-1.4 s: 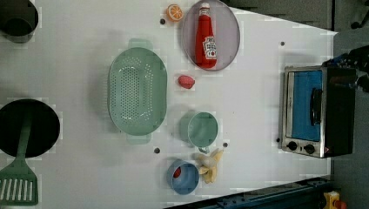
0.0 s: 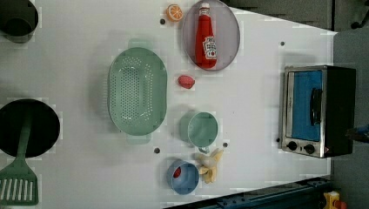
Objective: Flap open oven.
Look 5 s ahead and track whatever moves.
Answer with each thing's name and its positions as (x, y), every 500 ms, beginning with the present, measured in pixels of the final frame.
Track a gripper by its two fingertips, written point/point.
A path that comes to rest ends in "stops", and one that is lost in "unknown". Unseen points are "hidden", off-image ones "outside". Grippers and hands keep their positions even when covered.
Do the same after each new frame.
blue oven door with black handle: (306, 106) (306, 106) (306, 106) (306, 106) (306, 106) (306, 106) (306, 106) (304, 106) (294, 106) (278, 106) (272, 106)
robot gripper: (347, 135)/(347, 132) (342, 130)/(342, 127) (341, 123)/(341, 120) (334, 117)/(334, 114) (323, 113)/(323, 110) (318, 111)/(318, 108) (317, 110)/(317, 107) (310, 110)/(310, 107) (292, 108)/(292, 106) (268, 108)/(268, 105) (258, 108)/(258, 105)

